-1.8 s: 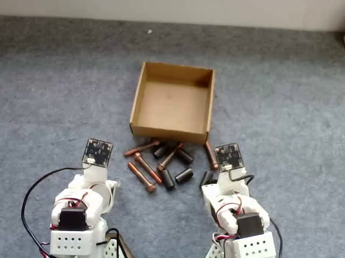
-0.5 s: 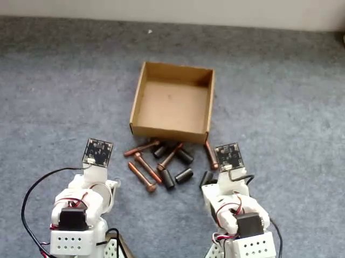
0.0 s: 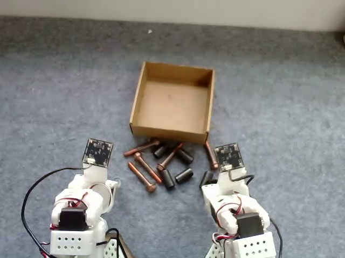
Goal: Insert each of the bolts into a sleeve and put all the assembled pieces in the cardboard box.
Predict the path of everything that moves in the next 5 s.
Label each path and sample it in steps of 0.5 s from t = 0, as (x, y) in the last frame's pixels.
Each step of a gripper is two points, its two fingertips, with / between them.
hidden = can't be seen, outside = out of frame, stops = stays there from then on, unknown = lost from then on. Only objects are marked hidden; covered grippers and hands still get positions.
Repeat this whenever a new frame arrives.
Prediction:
left gripper: (102, 188)/(108, 189) (103, 188)/(108, 189) (97, 186)/(102, 187) (87, 183)/(93, 183) (87, 183)/(93, 183) (87, 183)/(93, 183) (87, 183)/(93, 183) (87, 183)/(93, 183) (87, 181)/(93, 181) (87, 173)/(92, 173) (89, 163)/(94, 164)
right gripper: (211, 181)/(217, 180) (212, 182)/(218, 181) (222, 176)/(227, 175) (233, 165)/(238, 166) (221, 169)/(228, 170) (204, 176)/(215, 178) (201, 177)/(218, 179) (200, 178)/(215, 181) (200, 179)/(211, 181) (203, 176)/(213, 179) (204, 174)/(215, 177)

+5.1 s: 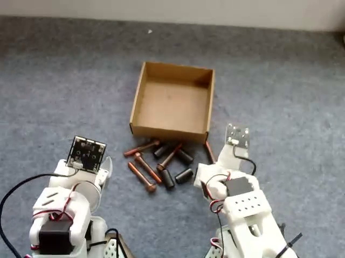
copper bolt: (148, 168) (148, 168) (148, 168) (148, 168) (149, 168) (139, 167) (138, 162) (136, 157) (137, 137) (136, 120) (131, 120)
copper bolt: (142, 177) (142, 177) (142, 177) (142, 177) (142, 177) (129, 186) hidden hidden hidden hidden hidden
black sleeve: hidden hidden hidden hidden hidden hidden hidden hidden hidden (211, 160) (195, 158)
left gripper: (90, 161)/(95, 162) (115, 159)/(123, 161) (130, 163)/(146, 166) (134, 164)/(151, 165) (136, 163)/(153, 164) (135, 159)/(143, 159) (134, 152)/(142, 152) (133, 145)/(141, 146) (132, 126)/(142, 127) (131, 111)/(141, 112) (123, 112)/(135, 112)
right gripper: (205, 174)/(215, 176) (209, 164)/(218, 168) (209, 164)/(218, 168) (209, 164)/(218, 168) (209, 164)/(218, 168) (209, 164)/(218, 168) (209, 164)/(218, 168) (209, 164)/(218, 168) (209, 159)/(219, 163) (205, 156)/(217, 158) (189, 155)/(201, 155)

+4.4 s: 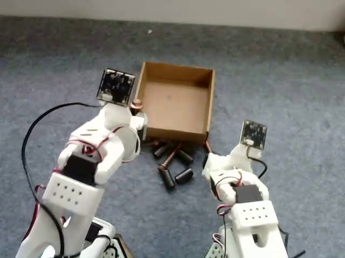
copper bolt: (137, 120) (132, 120) (127, 120) (122, 119) (137, 121) (147, 124) (149, 129) (152, 136) (156, 144) (158, 150) (161, 153)
black sleeve: (214, 160) (199, 159) (183, 157) (168, 156) (162, 155) (158, 154) (158, 153) (159, 152) (158, 152) (158, 153) (162, 153)
left gripper: (132, 110)/(142, 112) (125, 112)/(136, 112) (117, 114)/(130, 112) (109, 116)/(123, 112) (125, 117)/(139, 114) (135, 119)/(150, 117) (138, 123)/(152, 122) (141, 128)/(155, 128) (147, 134)/(166, 138) (145, 134)/(169, 141) (134, 131)/(156, 139)
right gripper: (209, 156)/(220, 159) (192, 155)/(204, 155) (175, 155)/(189, 152) (158, 154)/(173, 148) (153, 155)/(167, 146) (150, 156)/(162, 144) (151, 155)/(162, 143) (151, 155)/(162, 143) (151, 155)/(163, 143) (152, 155)/(163, 143) (155, 154)/(167, 144)

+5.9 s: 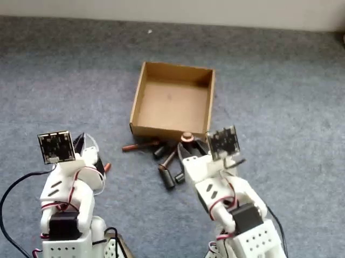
copper bolt: (188, 148) (184, 123) (186, 97) (185, 99) (184, 101) stops
black sleeve: (188, 149) (184, 124) (186, 98) (186, 102) (186, 106) stops
black sleeve: (167, 179) (167, 179) (167, 179) (167, 179) (167, 179) (167, 179) (167, 179) (167, 179) hidden hidden (191, 159)
left gripper: (84, 133)/(88, 135) (83, 149)/(88, 151) (85, 152)/(89, 153) (85, 152)/(89, 153) (85, 152)/(89, 153) (85, 152)/(89, 153) (85, 152)/(89, 153) (85, 152)/(89, 153) (85, 152)/(89, 153) (85, 152)/(89, 153) (84, 149)/(89, 150)
right gripper: (180, 144)/(195, 140) (175, 119)/(190, 116) (177, 92)/(192, 90) (177, 105)/(193, 102) (177, 118)/(195, 114) (171, 141)/(189, 137) (161, 175)/(176, 168) (161, 180)/(175, 174) (162, 180)/(173, 175) (168, 171)/(178, 168) (186, 159)/(197, 158)

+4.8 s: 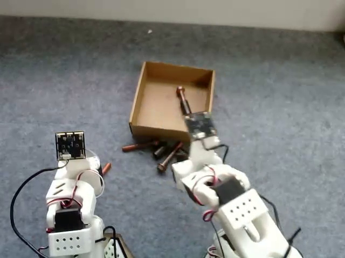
copper bolt: (141, 146) (141, 146) (141, 146) (141, 146) hidden hidden hidden hidden hidden hidden (136, 138)
black sleeve: (182, 162) (205, 154) (220, 150) (222, 149) (222, 149) (222, 149) (222, 149) (222, 149) (222, 150) (222, 150) (225, 144)
left gripper: (85, 152)/(89, 153) (83, 143)/(89, 145) (104, 131)/(109, 134) (116, 131)/(123, 139) (130, 136)/(140, 148) (136, 138)/(144, 149) (139, 139)/(145, 148) (140, 140)/(145, 147) (137, 138)/(143, 145) (134, 136)/(141, 143) (132, 129)/(142, 132)
right gripper: (177, 162)/(188, 160) (199, 153)/(211, 155) (213, 148)/(226, 152) (216, 147)/(228, 152) (216, 147)/(228, 152) (216, 147)/(228, 152) (216, 147)/(228, 152) (215, 147)/(228, 152) (215, 148)/(228, 152) (215, 148)/(228, 153) (217, 141)/(231, 145)

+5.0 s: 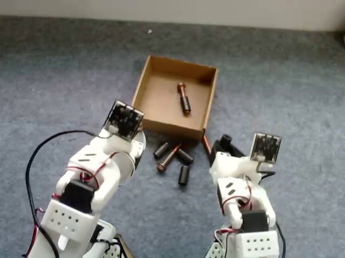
copper bolt: (136, 138) (131, 137) (130, 133) (129, 128) (137, 130) (140, 131) (144, 132) (149, 135) (152, 139) (157, 142) (166, 144)
black sleeve: (225, 144) (211, 145) (178, 149) (160, 151) (160, 151) (155, 153) (156, 151) (158, 150) (157, 149) (158, 148) (167, 147)
left gripper: (132, 129)/(142, 132) (126, 131)/(137, 132) (123, 127)/(136, 128) (121, 124)/(135, 123) (129, 124)/(144, 124) (132, 125)/(147, 126) (136, 126)/(152, 127) (140, 127)/(157, 130) (144, 130)/(163, 134) (144, 131)/(164, 136) (130, 128)/(149, 133)
right gripper: (217, 141)/(231, 145) (203, 142)/(217, 144) (169, 150)/(184, 147) (151, 154)/(165, 146) (151, 154)/(165, 146) (148, 158)/(159, 145) (149, 157)/(159, 143) (151, 155)/(161, 141) (152, 154)/(163, 140) (154, 152)/(166, 139) (159, 148)/(173, 137)

